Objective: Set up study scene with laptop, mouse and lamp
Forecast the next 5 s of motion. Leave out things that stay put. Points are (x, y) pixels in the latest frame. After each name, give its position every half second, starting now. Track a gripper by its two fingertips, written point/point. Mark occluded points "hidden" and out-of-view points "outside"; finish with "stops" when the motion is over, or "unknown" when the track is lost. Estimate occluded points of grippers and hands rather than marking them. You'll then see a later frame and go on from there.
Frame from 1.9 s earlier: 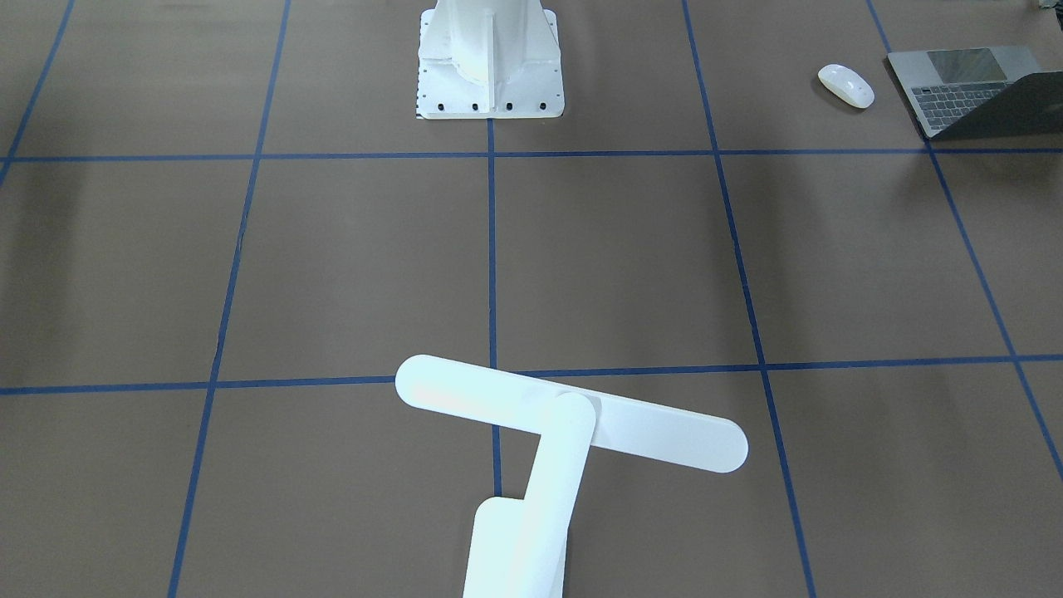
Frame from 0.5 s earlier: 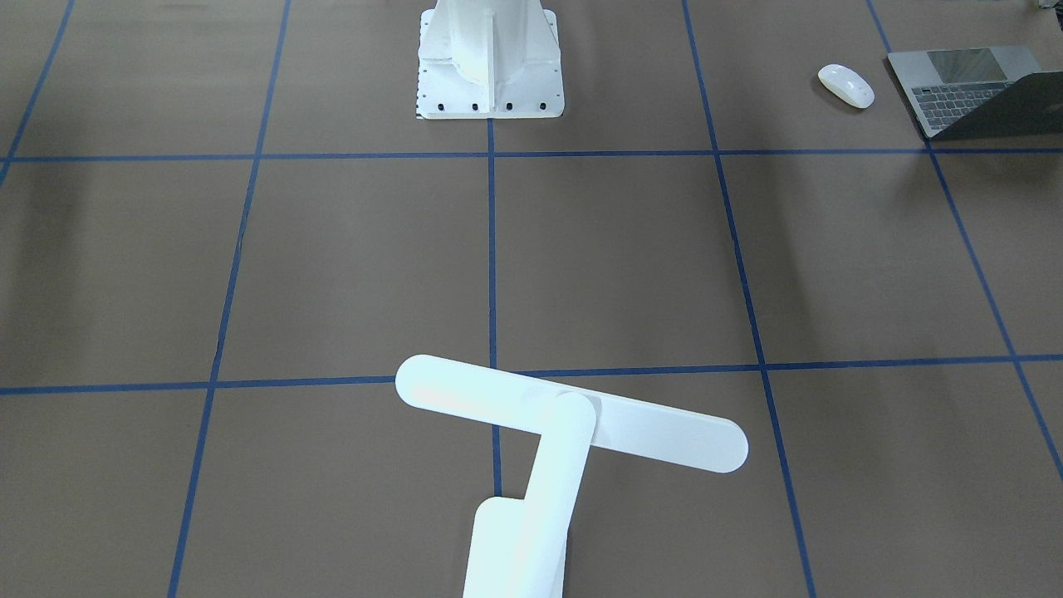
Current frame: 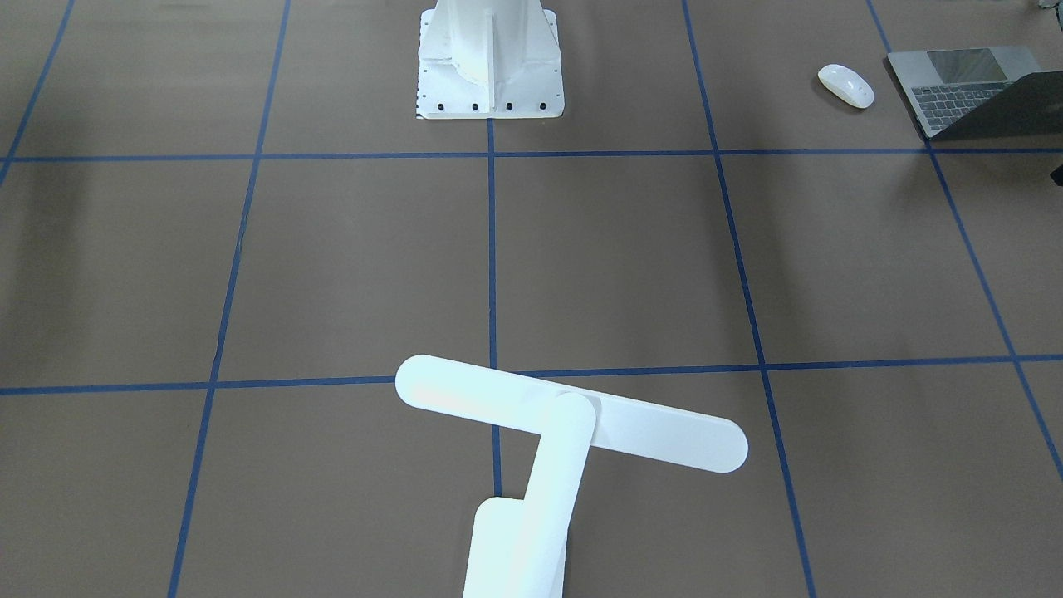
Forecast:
robot's left gripper: outside/(1058, 182) outside/(1054, 168) outside outside outside outside outside outside outside outside outside

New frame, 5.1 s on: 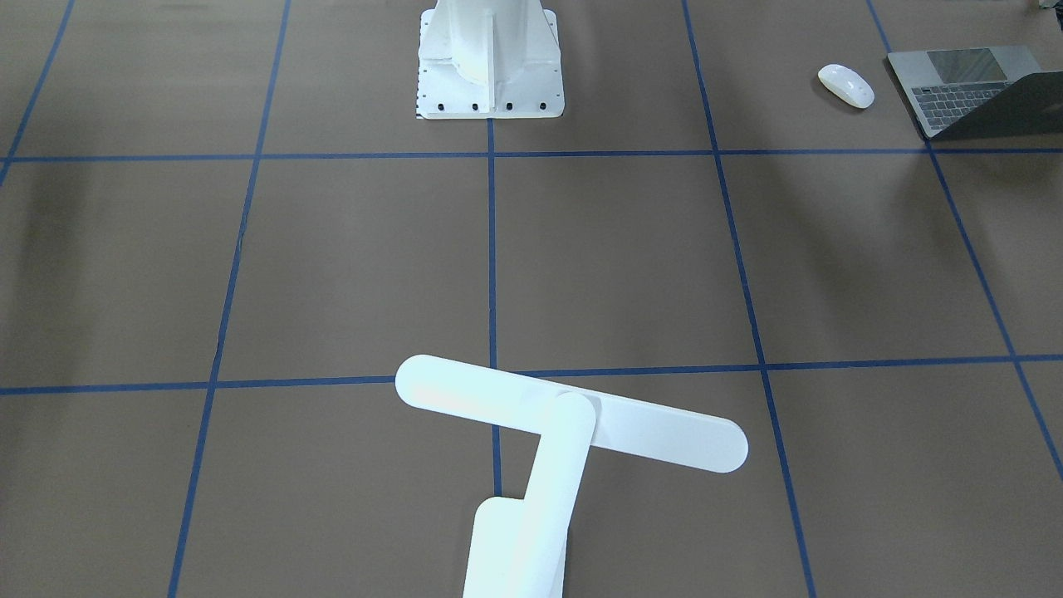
grey laptop: (990, 93) (990, 93) (995, 114) (1003, 147) (1011, 179) (958, 227) (854, 265) (733, 292) (612, 318) (600, 332) (599, 344)
robot's left gripper: outside outside outside outside outside outside (886, 224)/(886, 228) (680, 254)/(681, 258) (605, 320)/(605, 324) (609, 348)/(609, 352) (619, 362)/(619, 367)

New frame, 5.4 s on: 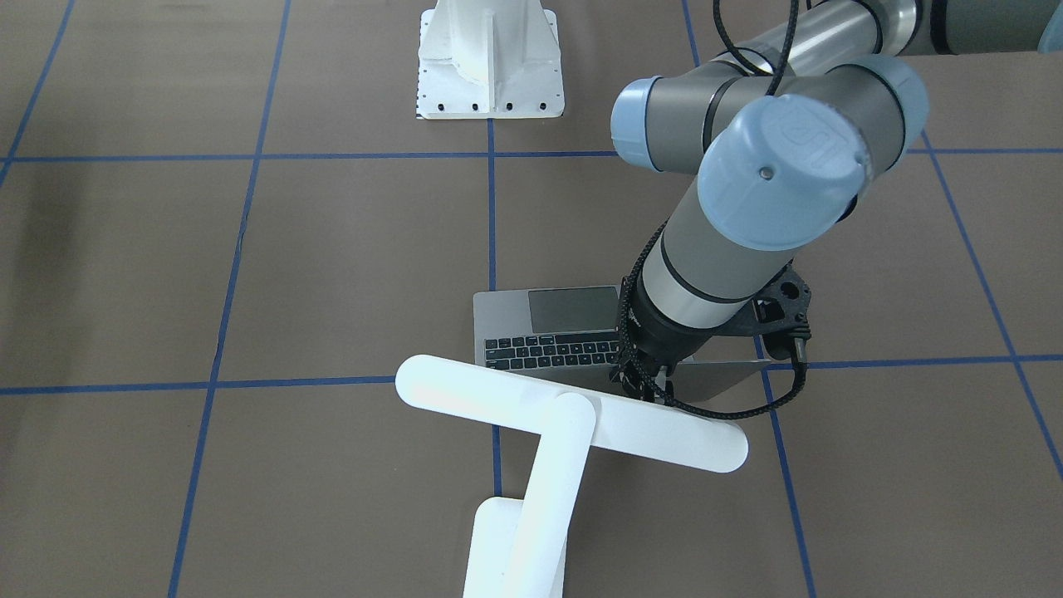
grey laptop: (598, 354) (595, 364) (592, 375) stops
robot's left gripper: (619, 374)/(620, 378) (621, 366)/(624, 391) (651, 287)/(658, 360) (722, 212)/(721, 270) (817, 165)/(788, 203) (947, 152)/(894, 166) (1043, 152)/(980, 145) outside/(1001, 138) outside/(1007, 135) stops
robot's right gripper: outside outside outside outside outside outside outside outside (9, 149)/outside (19, 135)/(2, 176) (10, 117)/outside

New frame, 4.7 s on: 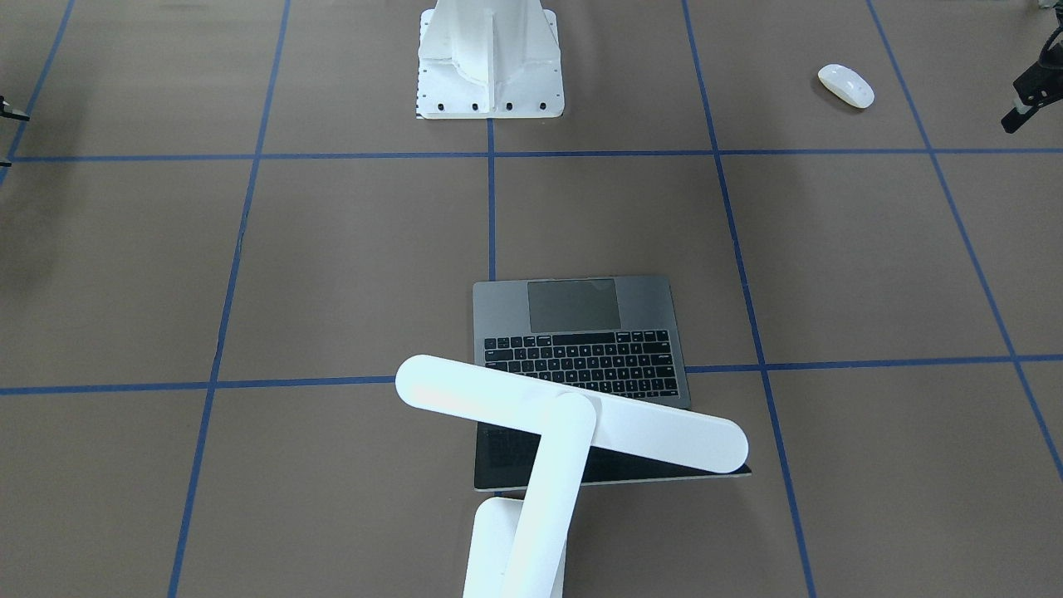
robot's right gripper: (24, 126)/(6, 167) outside outside outside outside outside outside outside outside outside outside

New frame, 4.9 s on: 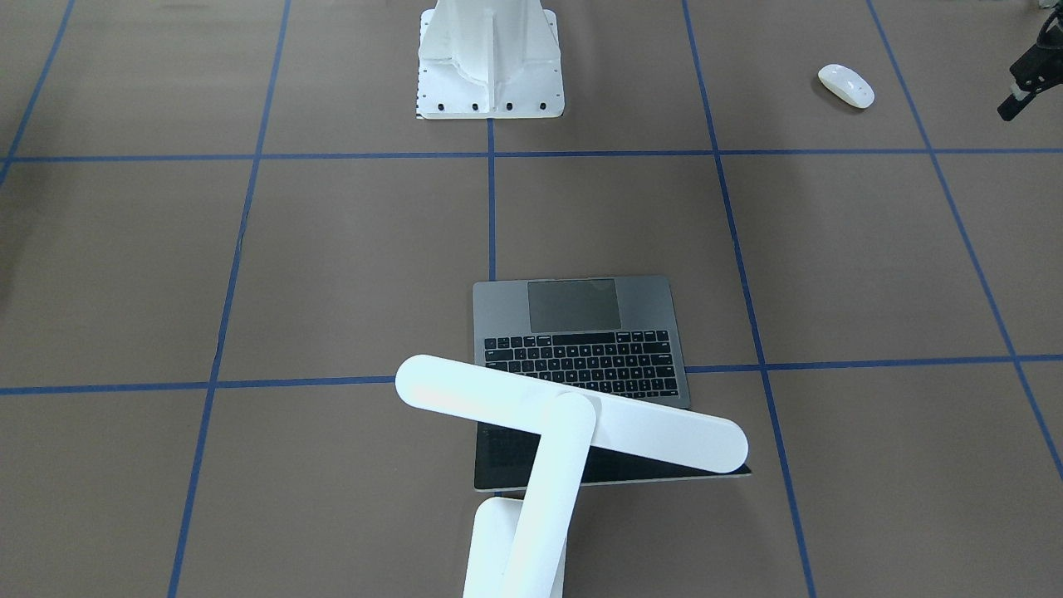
black mouse pad: hidden hidden hidden hidden hidden hidden hidden hidden (9, 193) (23, 235) (55, 270)
robot's right gripper: outside outside outside outside outside outside outside outside outside outside (75, 264)/(75, 264)

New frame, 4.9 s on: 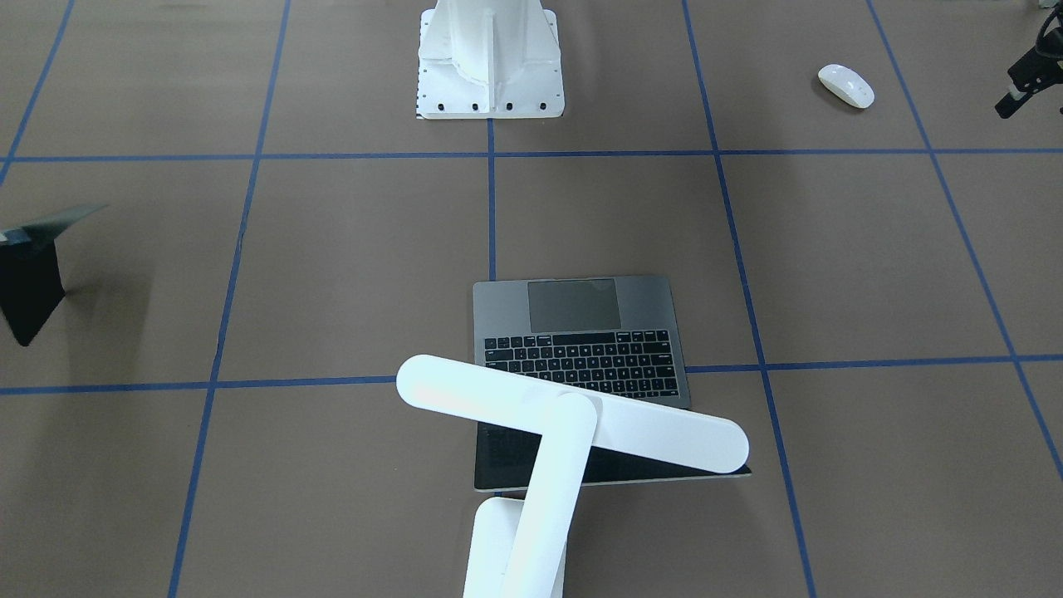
black mouse pad: (33, 264) (107, 286) (181, 308) (253, 329) (279, 347) (301, 355) (318, 351) (335, 347) (338, 344) stops
robot's right gripper: (37, 248)/(36, 248) (154, 294)/(154, 294) (226, 319)/(226, 320) (268, 343)/(268, 343) (294, 369)/(294, 369) (329, 371)/(329, 371) (350, 366)/(350, 366) (374, 363)/(370, 366) (382, 368)/(376, 371) (389, 369)/(378, 372) (389, 377)/(373, 380)

